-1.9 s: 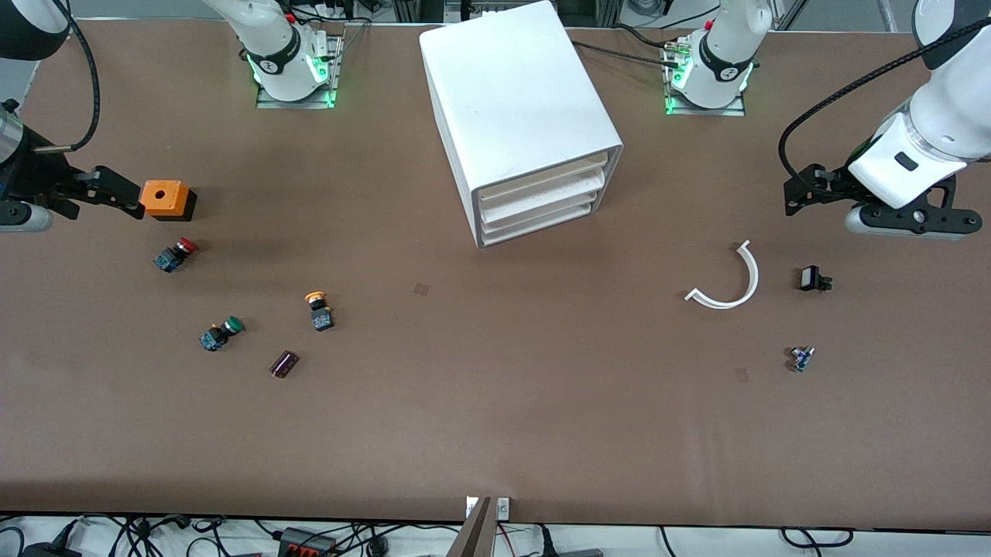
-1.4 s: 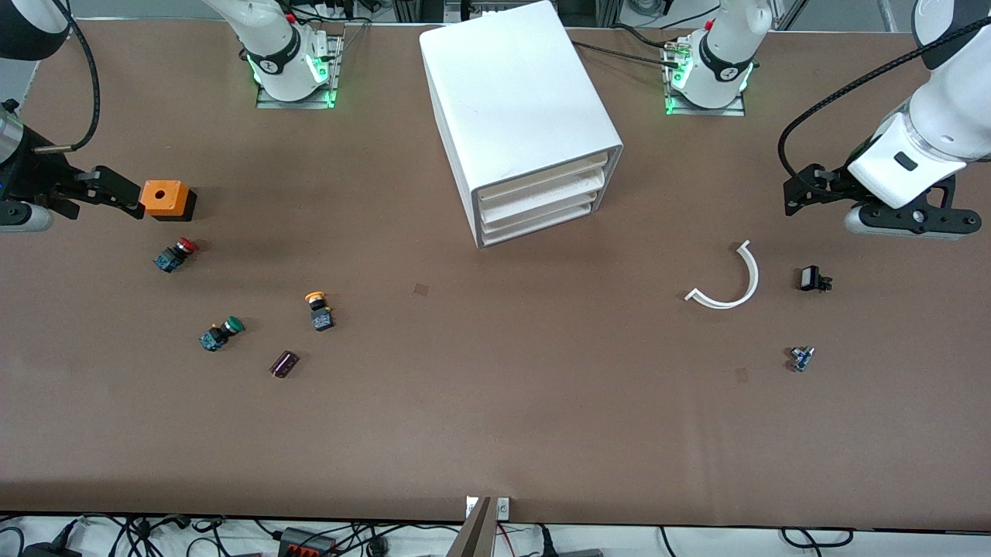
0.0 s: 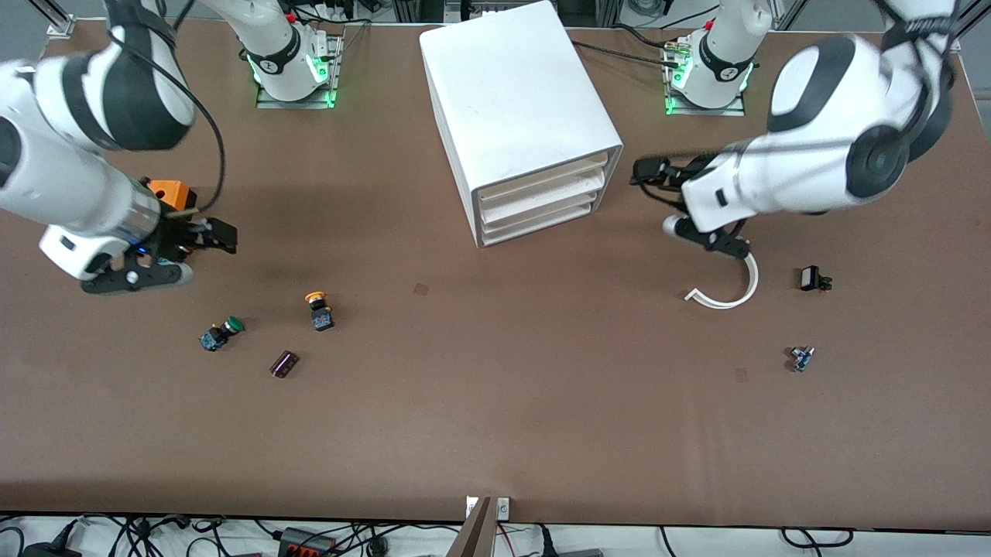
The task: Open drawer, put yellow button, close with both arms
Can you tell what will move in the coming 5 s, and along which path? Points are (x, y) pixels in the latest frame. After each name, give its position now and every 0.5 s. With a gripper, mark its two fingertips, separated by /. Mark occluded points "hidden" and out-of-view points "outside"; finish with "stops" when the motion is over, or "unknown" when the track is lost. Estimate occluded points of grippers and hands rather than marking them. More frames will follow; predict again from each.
yellow push button: (319, 311) (319, 311) (319, 311) (319, 311) (319, 311) (319, 311) (321, 312) (365, 294) (419, 270) (473, 247) (528, 222)
white plastic drawer: (526, 122) (526, 122) (526, 122) (526, 122) (526, 122) (528, 125) (535, 149) (542, 167) (549, 183) (555, 199) (556, 201)
robot's left gripper: (634, 179)/(678, 197) (584, 180)/(612, 202) (585, 171)/(599, 196) (579, 162)/(586, 184) (572, 161)/(573, 172) (571, 164)/(571, 169) (576, 189)/(577, 194) (592, 229)/(593, 234) (609, 245)/(615, 260) (651, 238)/(679, 262) (707, 254)/(752, 272)
robot's right gripper: (175, 255)/(229, 248) (245, 295)/(292, 285) (284, 318)/(324, 301) (293, 329)/(331, 312) (298, 327)/(335, 310) (312, 320)/(339, 307) (315, 322)/(331, 314) (301, 323)/(320, 313) (342, 307)/(363, 296) (454, 259)/(476, 247) (523, 226)/(545, 219)

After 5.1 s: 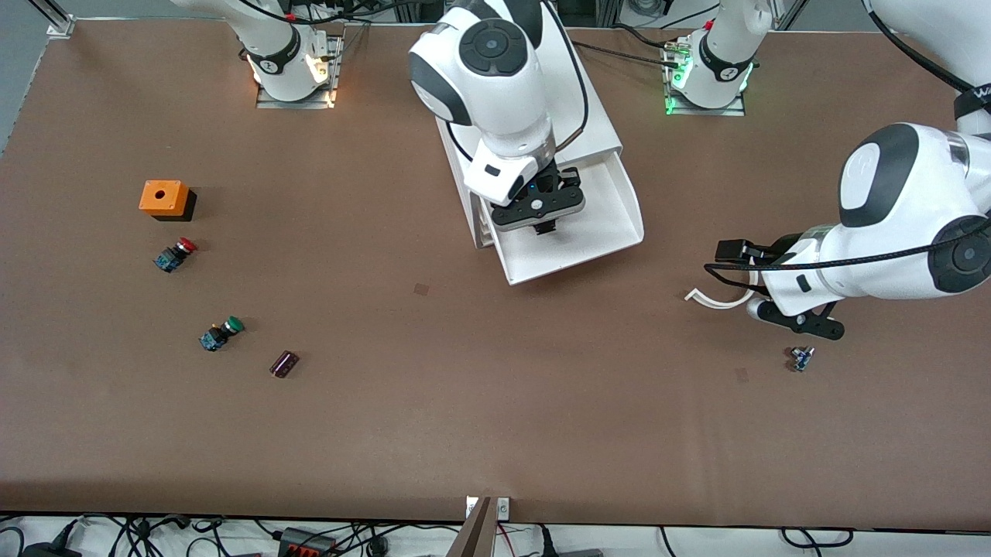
white plastic drawer: (556, 201) (556, 201) (556, 201) (556, 201) (556, 201) (556, 201) (556, 201) (549, 183) (538, 154) (530, 135) (528, 128)
robot's left gripper: (718, 256)/(766, 271) (729, 263)/(782, 268) (751, 273)/(806, 275) (741, 279)/(794, 276) (680, 307)/(731, 300) (599, 311)/(646, 300) (563, 290)/(606, 278) (543, 255)/(587, 246) (531, 215)/(575, 207) (526, 200)/(570, 193) (526, 199)/(570, 193)
robot's right gripper: (530, 223)/(553, 217) (535, 228)/(557, 224) (536, 230)/(560, 226) (526, 232)/(577, 224) (450, 260)/(505, 261) (307, 301)/(364, 309) (186, 324)/(244, 328) (83, 289)/(142, 299) (19, 245)/(85, 250) (31, 228)/(95, 232) (45, 194)/(108, 196)

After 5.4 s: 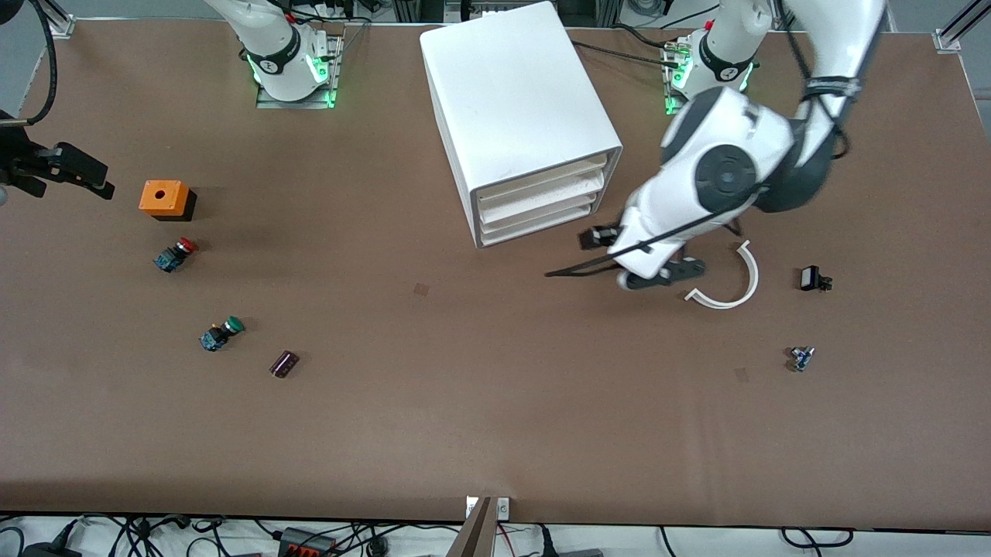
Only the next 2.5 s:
robot's left gripper: (590, 244)/(636, 235) (699, 271)/(755, 272) (802, 242)/(863, 253) (808, 222)/(869, 234) (805, 212)/(865, 224) (805, 210)/(866, 222)

